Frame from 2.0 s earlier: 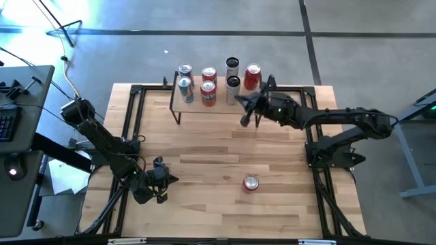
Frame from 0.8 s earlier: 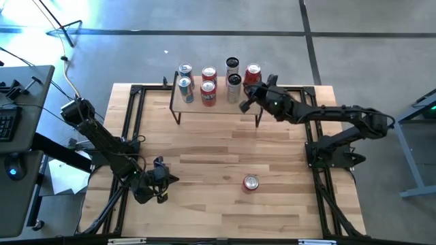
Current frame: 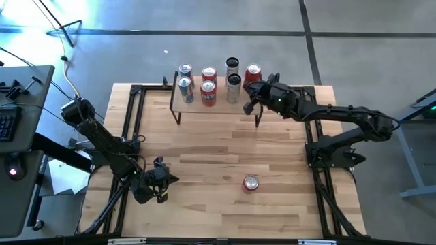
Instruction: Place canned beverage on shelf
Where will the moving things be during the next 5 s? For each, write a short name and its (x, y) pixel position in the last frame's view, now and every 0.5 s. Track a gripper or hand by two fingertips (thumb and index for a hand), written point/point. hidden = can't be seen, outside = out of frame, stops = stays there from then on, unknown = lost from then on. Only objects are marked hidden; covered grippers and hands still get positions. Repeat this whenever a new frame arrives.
robot's left gripper: (179, 179)/(179, 179) (179, 180)/(179, 180) (180, 179)/(180, 179) (180, 179)/(180, 179) (180, 179)/(180, 179) (180, 179)/(180, 179) (180, 179)/(180, 179) (180, 179)/(180, 179) (180, 180)/(180, 180) (180, 180)/(180, 180) (188, 178)/(188, 178)
robot's right gripper: (243, 85)/(243, 85) (238, 83)/(238, 83) (236, 85)/(238, 83) (226, 84)/(237, 72) (226, 80)/(239, 69) (226, 80)/(237, 70) (225, 80)/(232, 73) (227, 81)/(232, 73) (229, 83)/(233, 74) (228, 83)/(234, 71) (238, 87)/(243, 76)

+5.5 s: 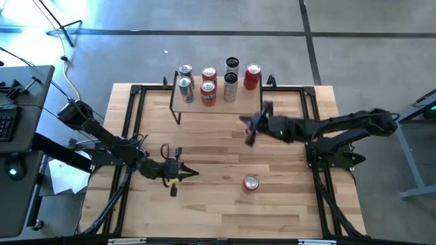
red soda can: (250, 184) (250, 184) (250, 184) (250, 184) (250, 183) (248, 182) (248, 161) (250, 125) (249, 102) (249, 96) (250, 95)
robot's right gripper: (239, 115)/(239, 114) (247, 151)/(247, 151) (252, 176)/(254, 167) (249, 187)/(252, 171) (247, 189)/(250, 173) (244, 186)/(247, 172) (241, 175)/(243, 161) (249, 127)/(251, 114) (245, 104)/(246, 92) (246, 98)/(247, 86) (246, 94)/(249, 79)

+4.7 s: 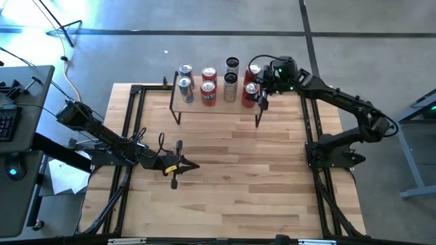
robot's left gripper: (200, 167)/(200, 167) (200, 167)/(200, 167) (200, 160)/(200, 160) (190, 153)/(190, 153) (183, 144)/(183, 144) (176, 138)/(176, 138) (171, 134)/(171, 134) (171, 125)/(171, 125) stops
robot's right gripper: (245, 97)/(248, 83) (249, 92)/(253, 76) (257, 90)/(261, 77) (256, 107)/(257, 106) (262, 120)/(262, 120) (271, 125)/(271, 125) (276, 124)/(276, 124) stops

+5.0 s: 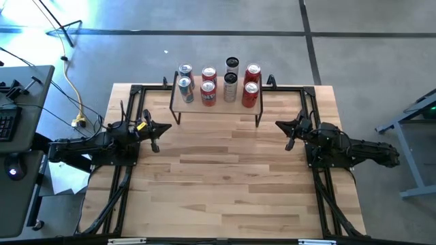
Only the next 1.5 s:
human hand: outside outside (0, 178)/(10, 171) (2, 165)/(15, 160)

